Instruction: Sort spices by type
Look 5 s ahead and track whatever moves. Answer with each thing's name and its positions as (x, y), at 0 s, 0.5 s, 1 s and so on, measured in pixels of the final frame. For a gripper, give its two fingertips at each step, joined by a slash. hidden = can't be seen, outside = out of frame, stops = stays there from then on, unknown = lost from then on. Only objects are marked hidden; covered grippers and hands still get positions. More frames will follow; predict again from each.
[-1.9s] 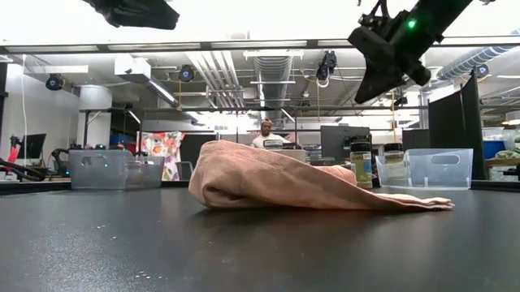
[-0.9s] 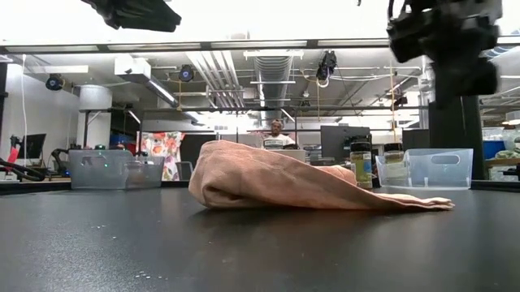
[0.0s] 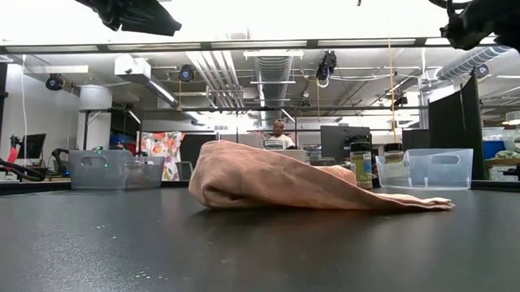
small clear jar of brown spice: hidden hidden hidden hidden hidden hidden hidden (328, 54) (301, 59) (291, 54) (281, 50)
left gripper: (173, 35)/(181, 26) (176, 41)/(184, 36) (179, 43)/(182, 38) (179, 44)/(182, 39) (178, 44)/(182, 39) (182, 43)/(189, 37) (212, 34)/(219, 25) (244, 39)/(253, 28) (268, 55)/(276, 45) (274, 57)/(278, 49) (281, 60)/(280, 53)
right gripper: outside outside outside outside outside outside outside (326, 43)/(342, 59) (302, 46)/(319, 60) (302, 31)/(315, 46) (302, 17)/(311, 33)

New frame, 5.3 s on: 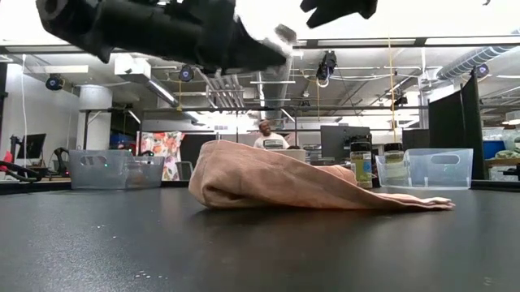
small clear jar of brown spice: (275, 47) hidden hidden hidden hidden hidden (255, 5) (269, 21) (284, 37) (292, 48) (292, 50)
left gripper: (285, 61)/(281, 55) outside outside outside outside outside (249, 34)/(242, 9) (263, 36)/(261, 18) (277, 38)/(280, 27) (286, 41)/(291, 34) (285, 45)/(291, 39)
right gripper: (302, 8)/(309, 25) outside outside outside outside outside outside outside outside (276, 56)/(289, 40) (274, 56)/(287, 42)

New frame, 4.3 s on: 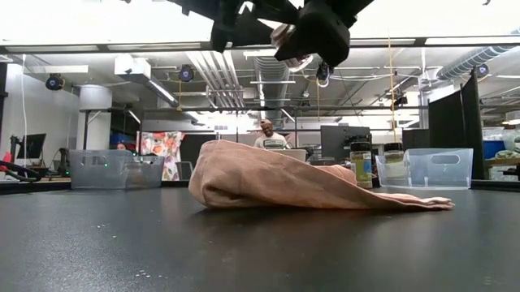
small clear jar of brown spice: (292, 47) (292, 49) (292, 51) (275, 71) (240, 76) (227, 72) (208, 75) (181, 86) (153, 100) (124, 114) (118, 123)
left gripper: (286, 40)/(291, 32) (286, 44)/(291, 37) (285, 48)/(291, 42) (273, 68)/(284, 58) (236, 73)/(248, 65) (222, 68)/(234, 61) (203, 69)/(214, 64) (177, 81)/(188, 77) (148, 96)/(161, 93) (120, 110)/(133, 109) (113, 119)/(128, 118)
right gripper: (276, 57)/(290, 39) (275, 56)/(288, 41) (273, 55)/(285, 44) (284, 63)/(281, 59) (327, 94)/(323, 90) (339, 114)/(335, 109) (335, 105)/(331, 101) (334, 100)/(330, 96) (334, 96)/(330, 91) (333, 91)/(329, 87) (338, 87)/(334, 83)

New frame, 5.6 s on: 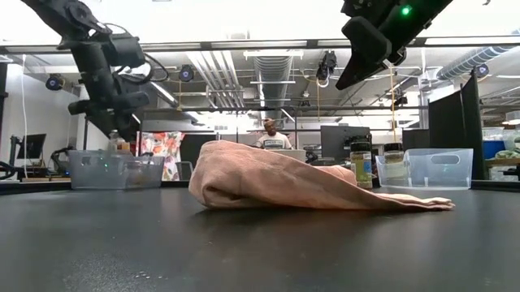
small clear jar of brown spice: (119, 145) (122, 161) (127, 173) (134, 178) stops
left gripper: (115, 140)/(130, 140) (117, 155)/(132, 156) (120, 165)/(135, 167) (121, 168)/(140, 171) (120, 162)/(140, 165) (134, 134)/(150, 134) (145, 108)/(159, 104) (145, 99)/(156, 91) (135, 93)/(144, 80) (87, 74)/(94, 67) outside
right gripper: (340, 90)/(336, 86) (339, 90)/(335, 85) (339, 90)/(335, 86) (340, 92)/(336, 88) (339, 91)/(335, 87) (312, 60)/(308, 57) (298, 36)/(293, 33) (303, 45)/(299, 41) (318, 69)/(315, 64) (323, 78)/(320, 74) (324, 80)/(320, 76)

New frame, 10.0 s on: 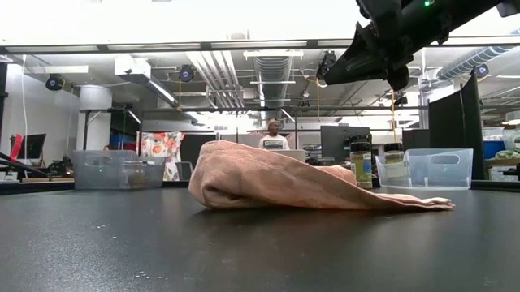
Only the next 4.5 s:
red spice bottle with black cap: hidden (16, 26) (107, 67) (154, 85) (160, 85) (176, 78) (212, 63) (236, 46) (247, 31) (255, 24)
left gripper: outside outside (123, 78)/(146, 68) (135, 79)/(157, 70) (140, 79)/(161, 69) (156, 72)/(175, 63) (189, 57)/(206, 50) (215, 39)/(226, 42) (225, 21)/(229, 39) (234, 13)/(238, 32)
right gripper: (327, 84)/(323, 79) (328, 85)/(324, 79) (332, 96)/(328, 90) (335, 104)/(331, 98) (336, 105)/(331, 100) (328, 91)/(324, 90) (306, 56)/(307, 66) (276, 39)/(283, 60) (259, 32)/(272, 60) (256, 35)/(270, 61)

